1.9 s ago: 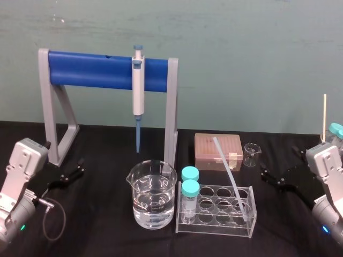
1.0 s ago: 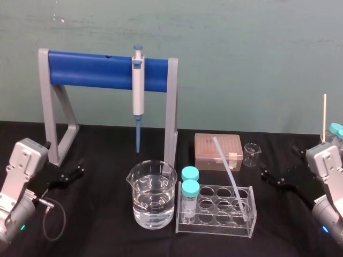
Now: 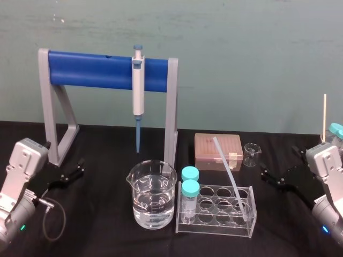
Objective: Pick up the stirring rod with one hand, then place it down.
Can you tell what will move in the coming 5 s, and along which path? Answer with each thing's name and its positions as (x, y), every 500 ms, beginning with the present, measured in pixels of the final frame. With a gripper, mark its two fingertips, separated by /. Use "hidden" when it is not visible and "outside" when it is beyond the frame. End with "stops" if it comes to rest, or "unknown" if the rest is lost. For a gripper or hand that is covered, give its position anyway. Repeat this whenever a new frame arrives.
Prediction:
robot's right gripper: (262, 162)/(291, 148) (262, 162)/(291, 148) (266, 145)/(299, 130) (242, 138)/(275, 118) (216, 143)/(242, 124) (209, 147)/(233, 131) (206, 151)/(228, 135) (204, 153)/(226, 138) (204, 153)/(226, 139) (208, 150)/(222, 141) (214, 147)/(219, 145)

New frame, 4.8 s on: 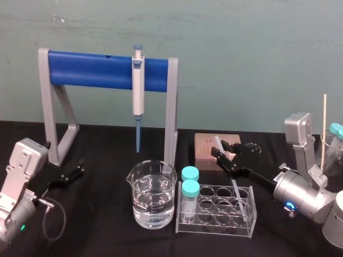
translucent white stirring rod: (233, 178) (234, 178) (235, 177) (239, 166) (245, 152) (250, 138) (259, 138) stops
robot's right gripper: (212, 148)/(219, 143) (216, 147)/(218, 146) (216, 147)/(218, 146) (215, 133)/(217, 132) (219, 114)/(221, 112) (237, 107)/(240, 106) (251, 107)/(254, 105) stops

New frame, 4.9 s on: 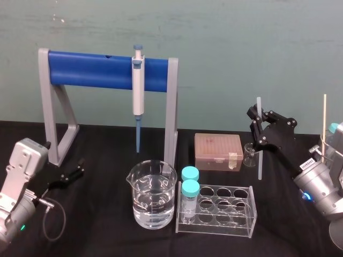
translucent white stirring rod: (260, 138) (260, 138) (260, 138) (255, 140) (244, 146) (238, 152) (236, 157) (234, 160) (233, 165) (234, 169) (235, 172)
robot's right gripper: (250, 107)/(253, 106) (250, 107)/(253, 106) (250, 107)/(253, 106) (246, 109)/(248, 107) (233, 116)/(235, 114) (224, 123)/(226, 121) (223, 128)/(226, 126) (221, 130)/(223, 128) (218, 135)/(220, 133) (219, 141)/(221, 140) (219, 143)/(221, 142)

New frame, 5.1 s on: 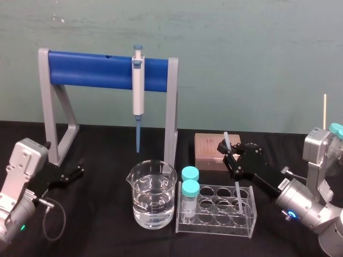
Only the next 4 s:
translucent white stirring rod: (235, 172) (232, 173) (231, 175) (231, 178) stops
robot's right gripper: (219, 143)/(221, 142) (218, 143)/(222, 140) (211, 146)/(225, 135) (208, 150)/(229, 133) (215, 135)/(240, 117) (247, 121)/(277, 109) (254, 146)/(283, 137) stops

